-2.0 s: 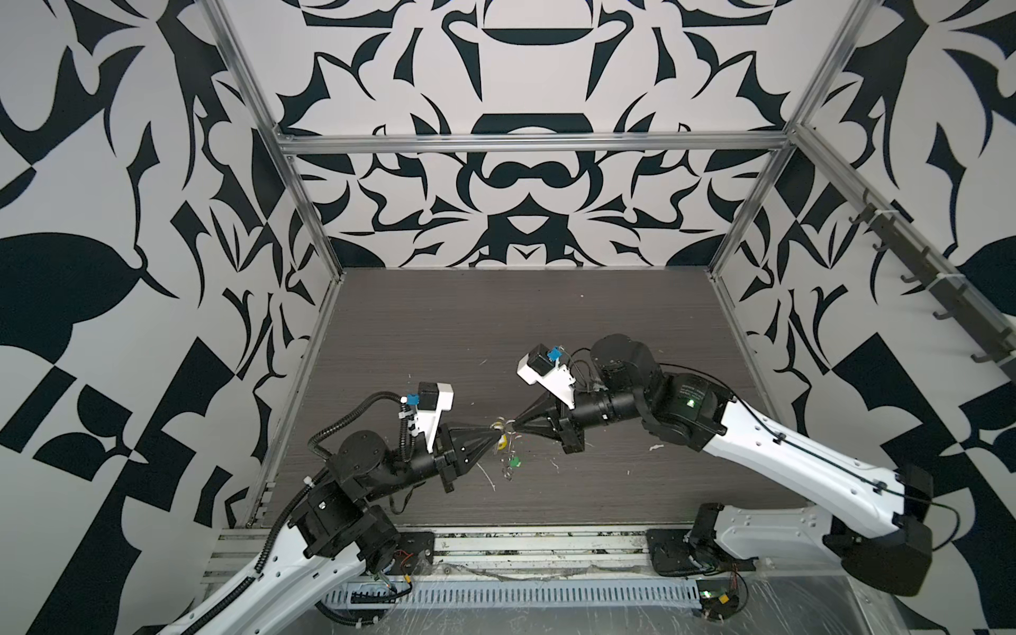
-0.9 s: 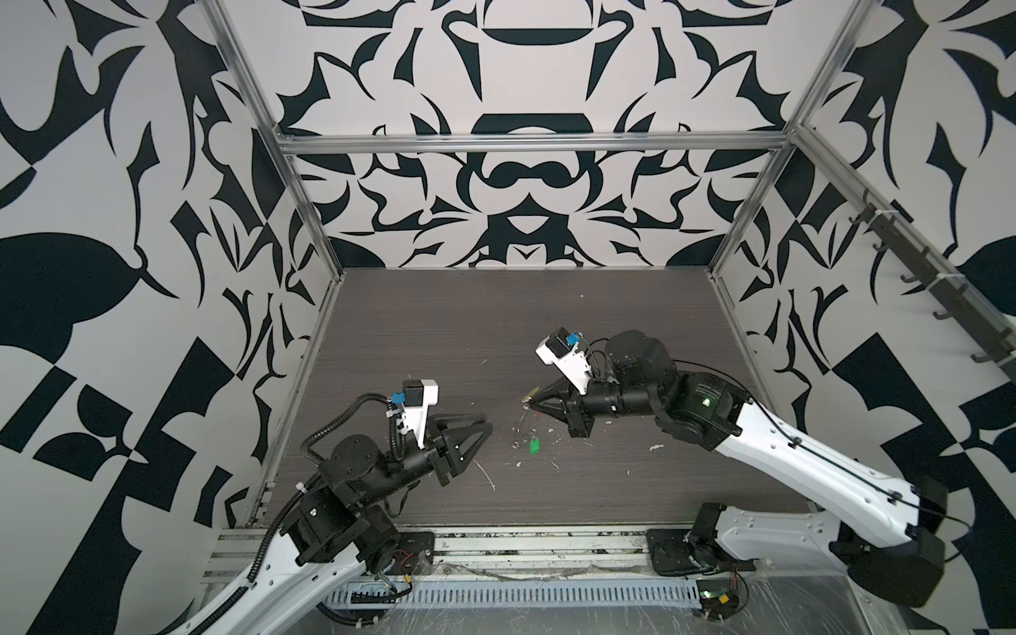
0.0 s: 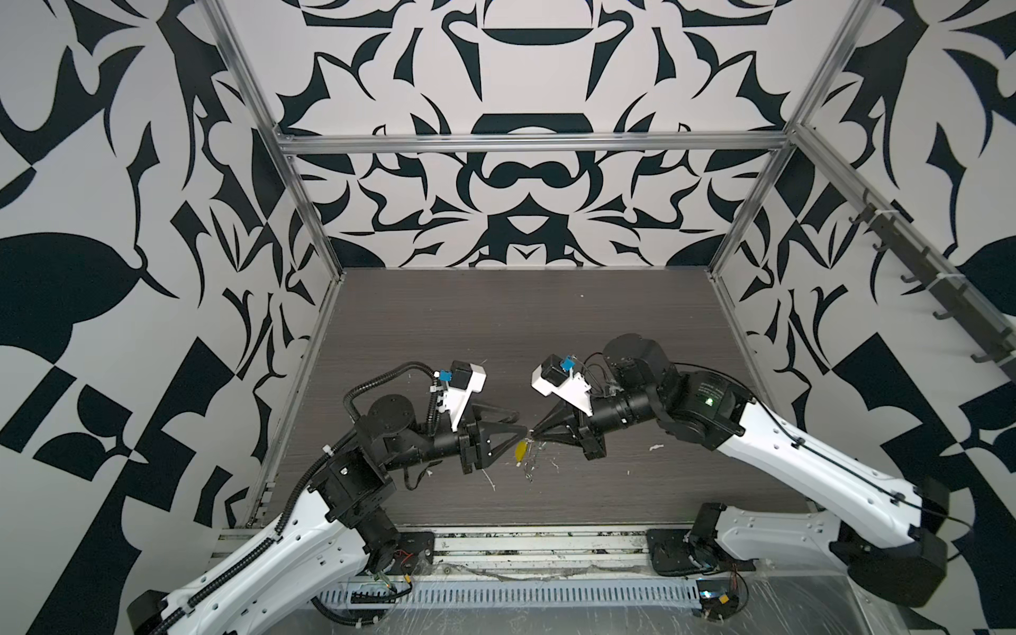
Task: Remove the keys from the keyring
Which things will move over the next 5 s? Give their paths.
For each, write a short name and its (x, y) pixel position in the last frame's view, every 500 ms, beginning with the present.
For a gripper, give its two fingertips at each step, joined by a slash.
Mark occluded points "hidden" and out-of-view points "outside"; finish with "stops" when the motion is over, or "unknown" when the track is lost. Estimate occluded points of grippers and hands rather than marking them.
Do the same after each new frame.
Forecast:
large metal keyring with red grip: (532, 454) (525, 452) (525, 450) (522, 446) (519, 444) (510, 431) (512, 421) (518, 422) stops
key with yellow tag: (521, 449) (527, 444) (525, 442) (524, 439) (521, 435) (511, 425) (510, 416) stops
key with green tag: (530, 468) (524, 479) (533, 456) (531, 460) (526, 464) (508, 452) (512, 440) (524, 444) stops
robot's left gripper: (518, 416)/(526, 431) (523, 424)/(526, 434) (522, 425)/(525, 433) (522, 423)/(524, 428) (520, 423)/(520, 424) (507, 405)/(507, 405) (510, 402)/(510, 403) (511, 399)/(511, 399) (510, 398)/(511, 399) (509, 399)/(509, 399) (493, 395)/(504, 404)
robot's right gripper: (533, 435)/(533, 435) (532, 430)/(532, 429) (529, 427)/(529, 426) (530, 422)/(530, 422) (528, 422)/(528, 421) (546, 408)/(554, 393) (539, 396)/(544, 380) (521, 400)/(521, 390) (515, 397)/(515, 391) (512, 398)/(512, 396) (513, 400)/(513, 400)

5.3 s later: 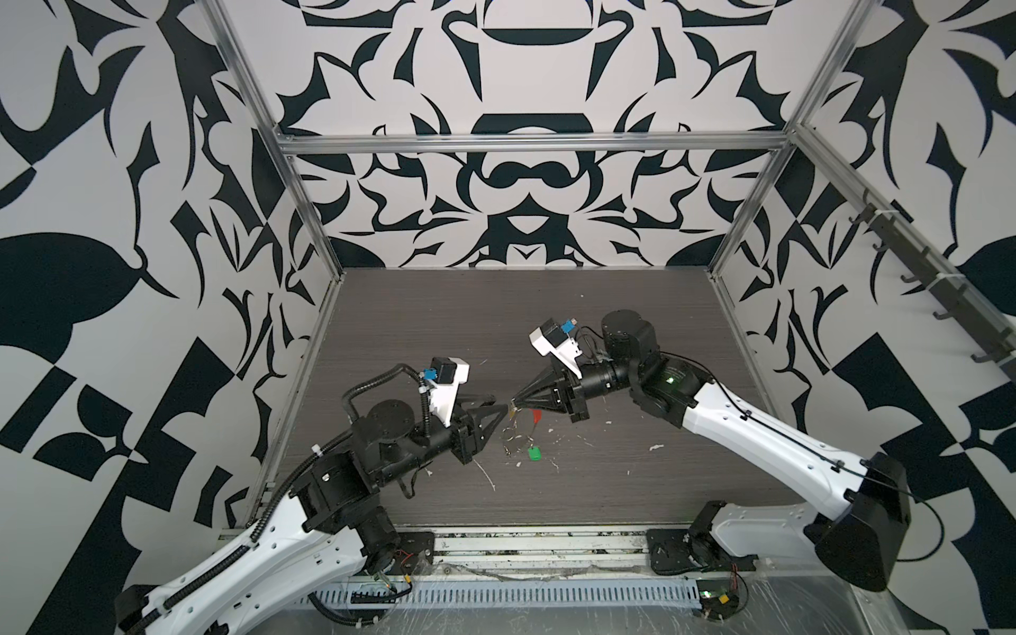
large metal keyring with red grip: (522, 429) (517, 424) (517, 425) (515, 425) (523, 426) (525, 421) (534, 422) (533, 422) (557, 391) (546, 405) (539, 420)
key with yellow tag: (514, 416) (512, 410) (510, 405) (508, 411) (507, 417) (514, 418) (523, 422) (522, 424) (506, 420) (493, 411) (476, 403)
key with green tag: (533, 451) (526, 443) (522, 443) (514, 446) (523, 450) (533, 443) (548, 461) (549, 457) (575, 387) (535, 416) (521, 450)
robot's left gripper: (494, 399)/(507, 408) (501, 407)/(513, 418) (510, 407)/(520, 416) (511, 405)/(522, 415) (523, 413)/(523, 414) (529, 411)/(530, 412) (540, 418)/(541, 419) (536, 418)/(537, 419) (516, 416)/(517, 417) (502, 405)/(503, 406) (480, 401)/(481, 401)
robot's right gripper: (515, 403)/(515, 402) (516, 396)/(516, 396) (515, 397)/(515, 397) (514, 398)/(514, 398) (513, 394)/(513, 394) (512, 391)/(512, 390) (510, 387)/(510, 386) (516, 384)/(516, 383) (544, 385)/(544, 385) (552, 390)/(552, 389) (552, 390)/(553, 390)

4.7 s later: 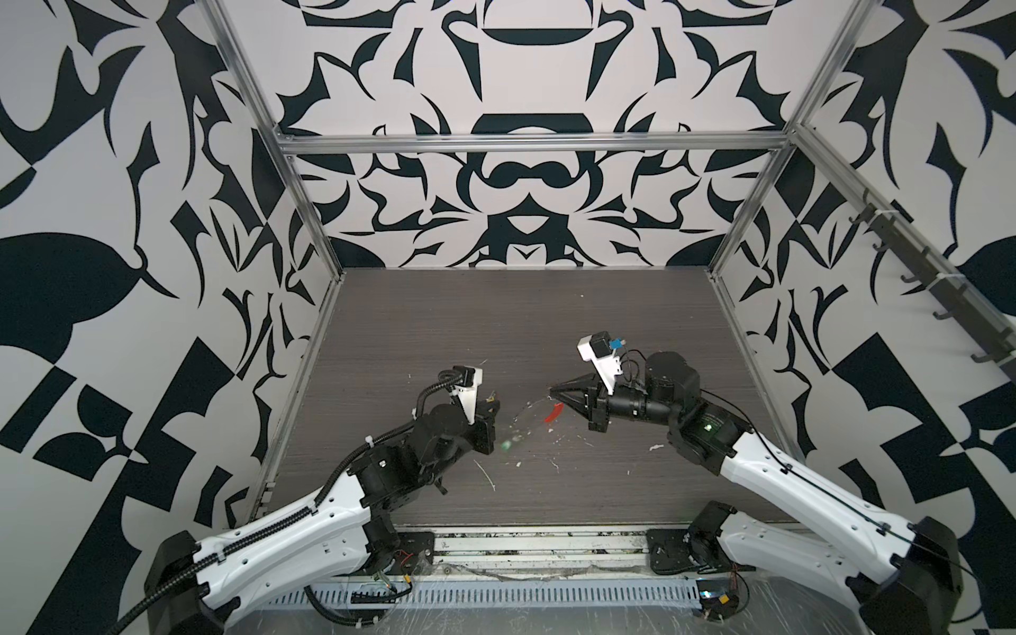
large metal keyring with red grip: (537, 418) (540, 421) (547, 420) (532, 414) (544, 414) (544, 396) (518, 406) (520, 409) (521, 400) (510, 383) (510, 379)
key with green tag: (510, 443) (527, 454) (541, 443) (506, 438) (533, 435) (552, 413) (520, 428) (535, 431) (529, 433) (525, 422) (530, 413)
robot's left gripper: (496, 403)/(498, 403) (476, 401)/(477, 400) (479, 396)/(480, 396) (472, 399)/(481, 391) (462, 383)/(476, 375) (473, 375)/(488, 380) (503, 390)/(518, 406) (507, 398)/(511, 402) (502, 395)/(504, 396) (491, 381)/(493, 381) (491, 375)/(492, 375)
robot's right gripper: (552, 390)/(552, 390) (552, 390)/(553, 390) (553, 390)/(553, 389) (555, 389)/(555, 388) (555, 388)/(555, 388) (537, 377)/(537, 376) (515, 381)/(516, 380) (513, 383)/(514, 382) (511, 383)/(515, 375) (538, 393)/(545, 380) (539, 409)/(548, 396)

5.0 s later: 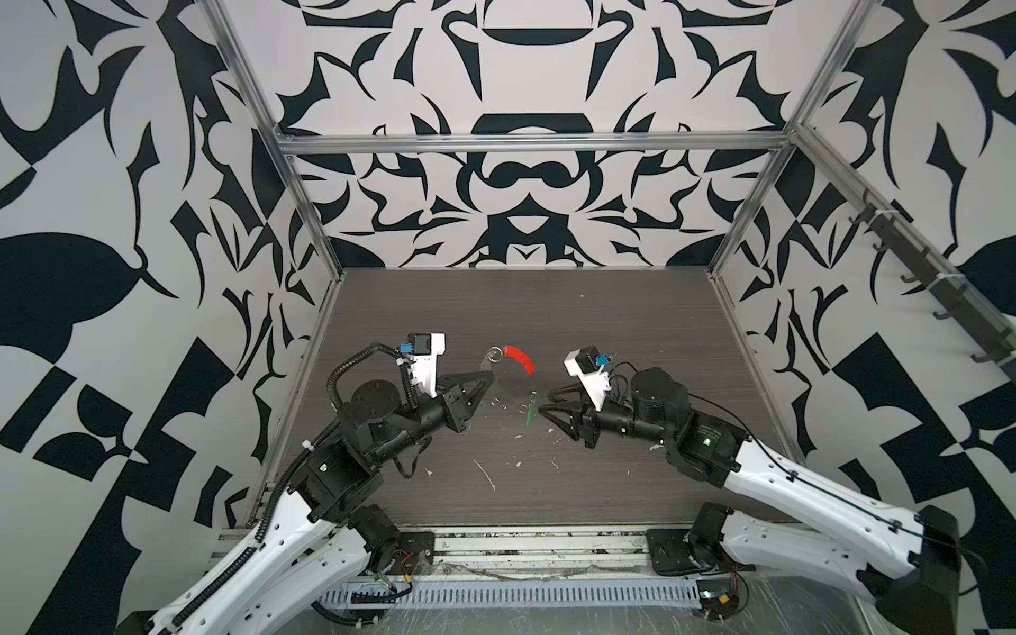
large metal keyring with red grip: (510, 379) (510, 381) (509, 381) (508, 381) (506, 381) (504, 382) (500, 387) (532, 392) (550, 419) (541, 432) (535, 436)
robot's left gripper: (491, 375)/(492, 375) (492, 378)/(493, 378) (491, 379)/(492, 380) (490, 379)/(492, 379) (488, 378)/(489, 378) (488, 382)/(489, 382) (482, 390)/(492, 390) (473, 395)/(492, 396) (480, 402)/(495, 409) (503, 410)/(509, 419) (516, 411)/(520, 419)
robot's right gripper: (539, 409)/(548, 396) (534, 409)/(542, 397) (535, 404)/(539, 398) (537, 403)/(538, 401) (541, 399)/(541, 399) (544, 401)/(545, 400) (540, 396)/(541, 395) (540, 391)/(540, 391) (538, 394)/(539, 394) (533, 411)/(533, 410) (531, 418)/(531, 417)

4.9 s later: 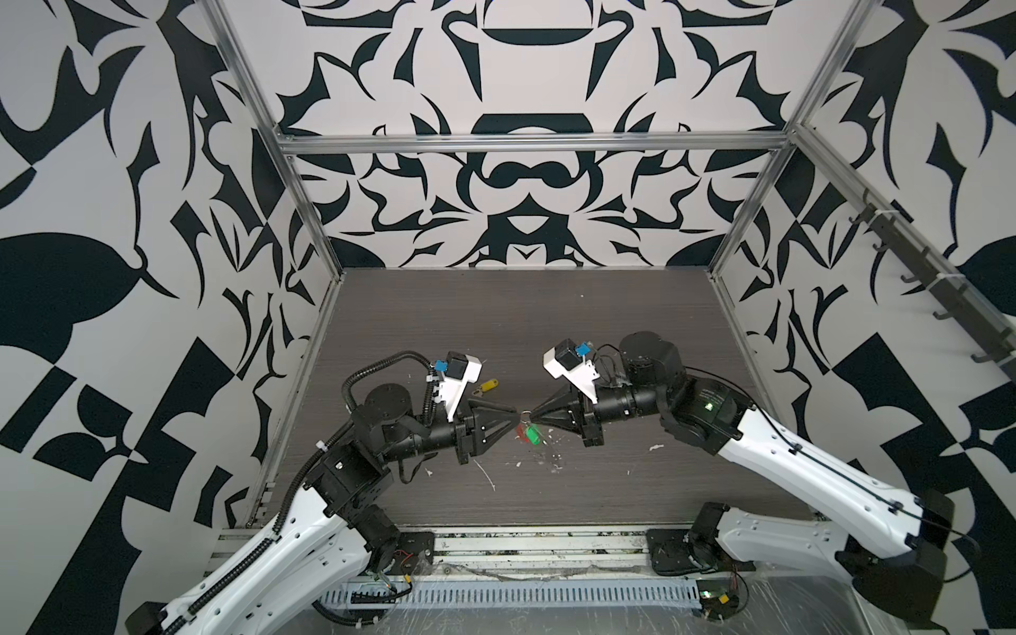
large metal keyring with red grip: (537, 438) (522, 425) (518, 421) (511, 413) (503, 413) (501, 415) (508, 419) (521, 427) (530, 437) stops
key with green tag: (532, 432) (529, 430) (529, 424) (518, 413) (509, 409) (507, 410) (511, 412) (519, 422) (527, 432) stops
robot's left gripper: (514, 411)/(519, 420) (521, 414)/(522, 417) (522, 410)/(522, 410) (505, 394)/(505, 394) (502, 393)/(502, 393) (501, 393)/(501, 394) (502, 393)/(502, 394) (493, 394)/(501, 408) (510, 405)/(516, 413) (520, 414)/(523, 419) (523, 417)/(525, 419)
robot's right gripper: (531, 418)/(531, 417) (530, 418)/(531, 417) (529, 411)/(530, 410) (539, 394)/(542, 381) (521, 387)/(522, 375) (511, 397)/(511, 389) (510, 393)/(510, 393) (524, 408)/(525, 407) (531, 417)/(531, 417) stops

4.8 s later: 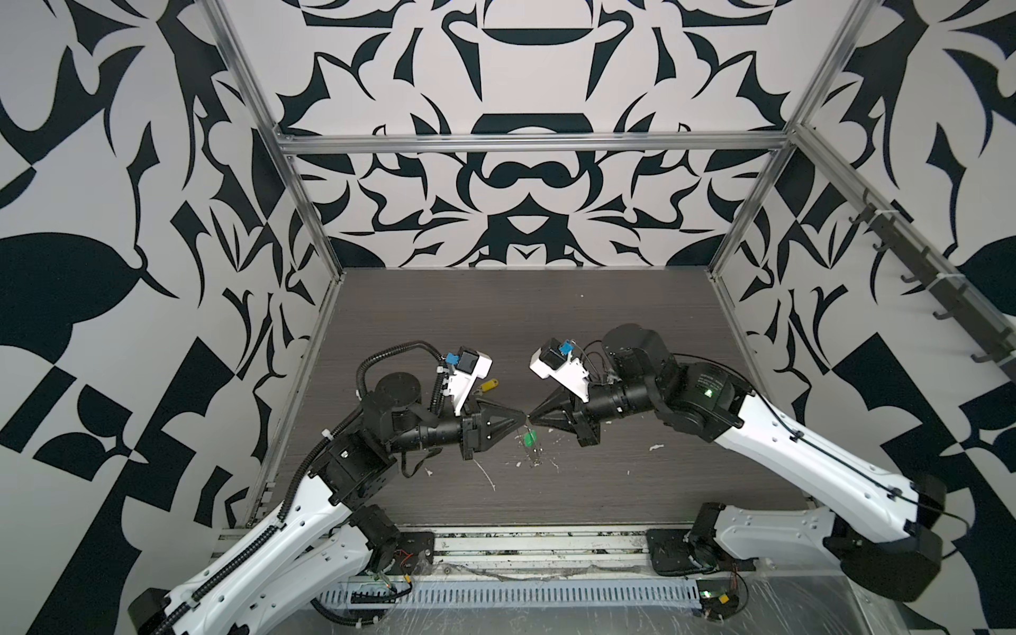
large metal keyring with red grip: (532, 438) (523, 430) (515, 422) (506, 414) (501, 406) (503, 408) (503, 410) (507, 417) (520, 437) (522, 451) (517, 456)
key with green tag: (529, 437) (522, 428) (515, 419) (509, 411) (504, 404) (503, 404) (498, 402) (505, 409) (519, 429) (525, 445) (525, 448)
robot's left gripper: (522, 416)/(525, 420) (524, 418)/(524, 418) (512, 406)/(512, 407) (500, 391)/(500, 391) (494, 384)/(494, 384) (492, 384)/(492, 384) (491, 384)/(491, 385) (487, 386)/(493, 396) (503, 407)/(507, 414) (513, 422)/(516, 427) (515, 429)/(518, 434)
robot's right gripper: (530, 421)/(531, 420) (530, 419)/(531, 418) (531, 412)/(534, 400) (519, 392)/(522, 381) (504, 395)/(505, 384) (502, 391)/(503, 383) (502, 385)/(502, 383) (499, 391)/(499, 391) (513, 417)/(513, 417) (522, 431)/(522, 431) (523, 436)/(523, 435)

